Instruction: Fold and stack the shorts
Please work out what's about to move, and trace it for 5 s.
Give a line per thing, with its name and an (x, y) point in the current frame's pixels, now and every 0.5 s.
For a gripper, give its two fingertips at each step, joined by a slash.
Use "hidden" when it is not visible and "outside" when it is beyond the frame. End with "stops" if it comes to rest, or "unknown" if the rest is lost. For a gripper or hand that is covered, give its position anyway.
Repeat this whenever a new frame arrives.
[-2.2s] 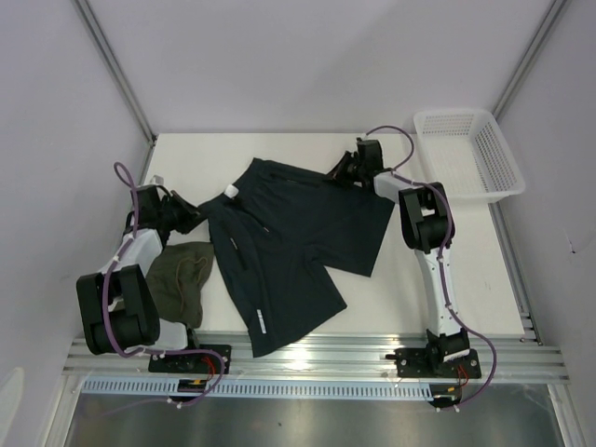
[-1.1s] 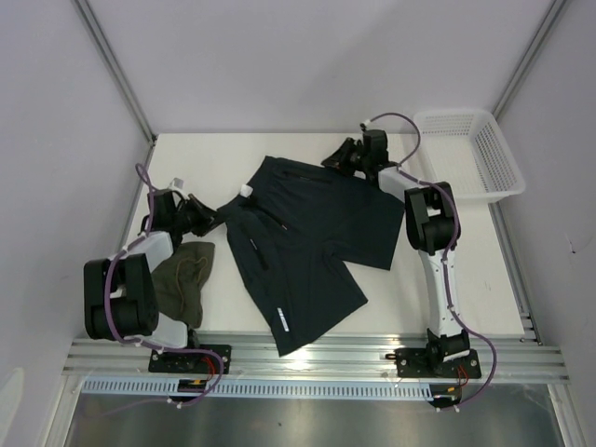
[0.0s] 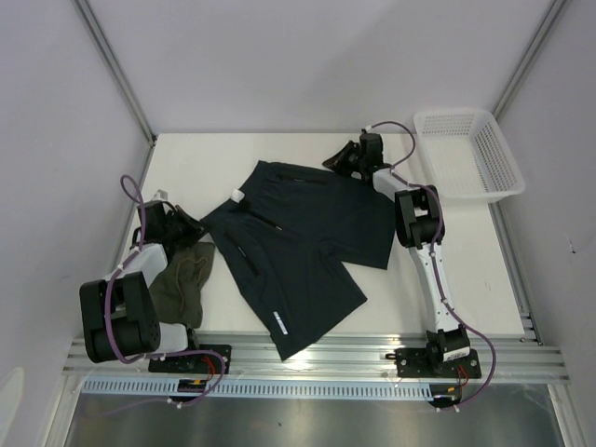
dark navy shorts: (302, 244) (302, 245) (302, 245) (306, 243) (319, 236) (335, 229) stops
robot's left gripper: (209, 228)/(209, 228) (211, 231)/(211, 231) (213, 229)/(213, 229) (215, 229)/(215, 229) (229, 218)/(229, 218) (241, 213)/(241, 213) (228, 213)/(241, 202) (231, 195)/(245, 186) (244, 204)/(258, 196) (255, 209)/(257, 208) (244, 212)/(244, 212)
robot's right gripper: (325, 165)/(325, 165) (323, 157)/(335, 163) (317, 174)/(330, 172) (320, 181)/(320, 181) (349, 170)/(349, 170) (366, 165)/(366, 165) (352, 162)/(368, 164) (320, 160)/(330, 162) (284, 175)/(291, 180) (291, 168)/(296, 173) (289, 170)/(295, 175)

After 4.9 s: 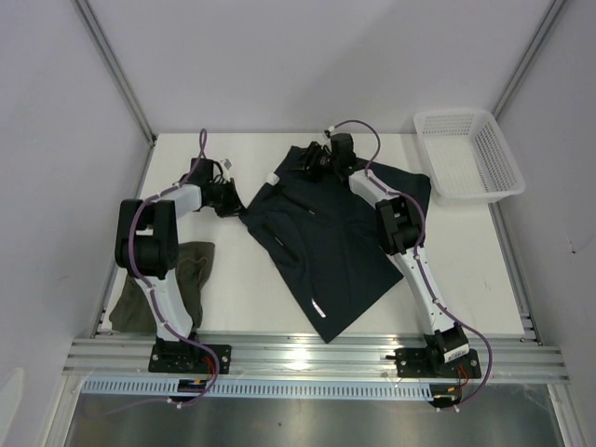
robot's left gripper: (247, 214)/(247, 214) (232, 214)/(240, 211) (241, 209)/(252, 205) (249, 207)/(254, 204) (252, 212)/(257, 210) (259, 216)/(259, 216) (242, 214)/(242, 214) (242, 214)/(242, 214) (240, 216)/(240, 216) (230, 220)/(242, 212) (226, 225)/(242, 212)
robot's right gripper: (289, 170)/(295, 175) (291, 169)/(296, 175) (291, 169)/(296, 175) (291, 169)/(296, 175) (291, 169)/(296, 175) (292, 170)/(297, 175) (292, 172)/(297, 177) (292, 169)/(304, 177) (297, 248)/(315, 241) (325, 320)/(344, 305) (323, 338)/(338, 324)

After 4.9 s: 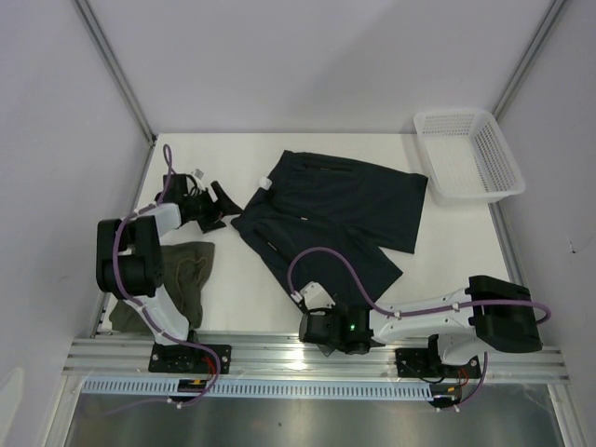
dark navy shorts: (334, 228) (332, 229) (332, 231) (332, 234) (327, 247) (315, 253) (299, 262) (294, 250) (294, 235) (298, 225) (301, 216)
robot's left gripper: (226, 224)/(242, 211) (229, 229)/(246, 216) (232, 230)/(248, 217) (244, 231)/(249, 227) (237, 234)/(237, 234) (230, 228)/(230, 228) (209, 234)/(209, 234) (205, 213)/(205, 213) (212, 182)/(212, 182) (228, 165)/(228, 165) (237, 155)/(237, 155)
robot's right gripper: (324, 338)/(341, 322) (324, 331)/(326, 329) (327, 337)/(327, 337) (326, 339)/(326, 339) (314, 361)/(314, 361) (306, 367)/(306, 367) (284, 378)/(284, 378) (320, 283)/(320, 283) (346, 245)/(346, 245) (365, 221)/(365, 221) (369, 211)/(369, 211)

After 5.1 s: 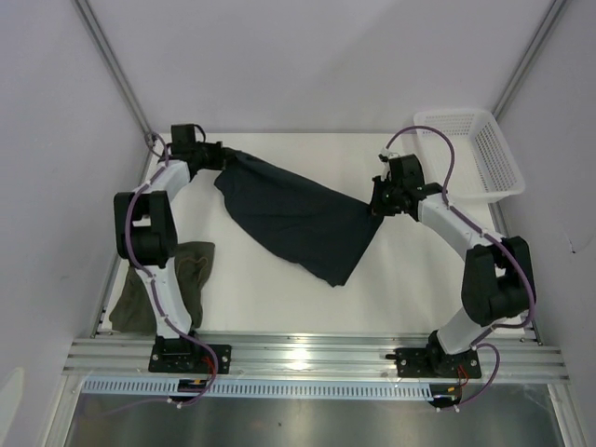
dark navy shorts: (301, 214) (310, 206) (312, 205) (312, 205) (311, 207) (327, 252) (339, 262) stops
robot's left gripper: (240, 153)/(240, 153) (256, 153)/(256, 148) (249, 155)/(250, 129) (224, 163)/(234, 137) (217, 206)/(233, 184) (216, 219)/(234, 199) (247, 244)/(267, 229) (247, 247)/(263, 229) (257, 235)/(270, 218) (262, 227)/(272, 211) (268, 219)/(268, 219)
robot's right gripper: (369, 211)/(369, 211) (376, 193)/(376, 193) (382, 192)/(401, 197) (329, 192)/(346, 194) (302, 221)/(307, 222) (314, 271)/(318, 271) (334, 259)/(346, 260) (303, 232)/(313, 233) (280, 222)/(286, 224) (281, 227)/(285, 229) (283, 227)/(288, 229)

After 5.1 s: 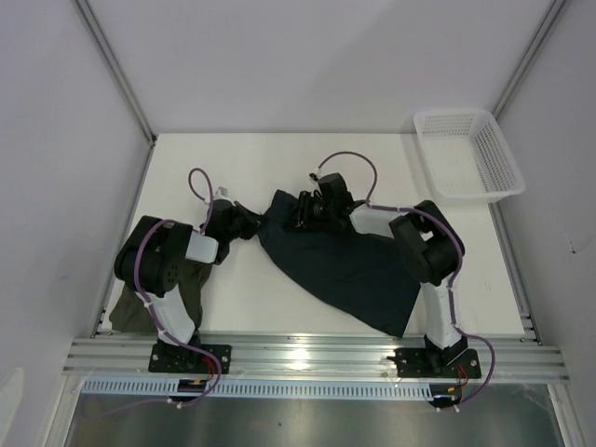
dark navy shorts: (344, 262) (344, 263) (343, 258) (333, 256) (329, 255) (324, 253) (323, 252) (326, 253) (336, 257) (346, 260) (344, 263)
robot's left gripper: (269, 219)/(269, 219) (270, 217)/(270, 217) (267, 215)/(267, 215) (256, 212)/(256, 212) (255, 214)/(255, 214) (251, 210)/(251, 210) (261, 210)/(261, 210) (268, 208)/(268, 208) (291, 210)/(291, 210) (329, 219)/(329, 219) (339, 226)/(339, 226)
robot's right gripper: (285, 225)/(291, 227) (307, 211)/(309, 212) (316, 206)/(316, 207) (327, 197)/(330, 198) (319, 230)/(319, 230) (303, 226)/(303, 226) (303, 218)/(305, 219) (354, 229)/(360, 231) (382, 255)/(387, 257) (379, 260)/(379, 260) (362, 254)/(362, 254)

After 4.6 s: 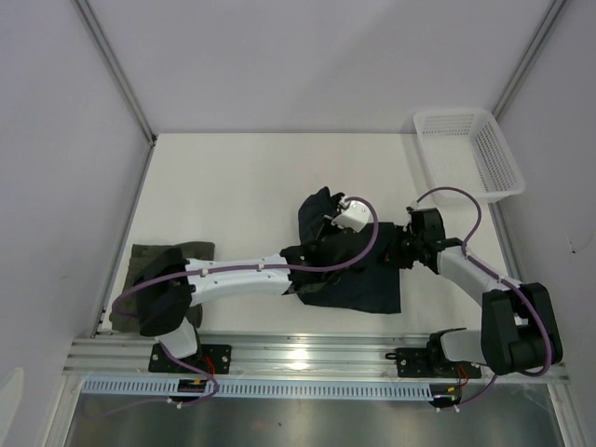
dark navy shorts: (348, 261) (343, 264) (337, 266) (318, 261) (295, 252) (292, 250) (292, 250) (295, 250) (300, 250) (305, 254) (307, 256)
robot's left gripper: (335, 223)/(335, 223) (335, 225)/(335, 225) (304, 219)/(304, 219) (269, 216)/(269, 216) (273, 215)/(273, 215) (281, 213)/(281, 213) (292, 217)/(292, 217) (300, 222)/(300, 222) (315, 225)/(315, 225) (329, 235)/(329, 235) (318, 241)/(348, 254)
robot's right gripper: (378, 259)/(378, 259) (354, 253)/(354, 253) (312, 242)/(312, 242) (267, 237)/(267, 237) (270, 221)/(271, 222) (277, 217)/(278, 218) (279, 207)/(280, 207) (309, 201)/(316, 205) (359, 213)/(368, 219) (360, 247)/(361, 247) (365, 245)/(367, 246)

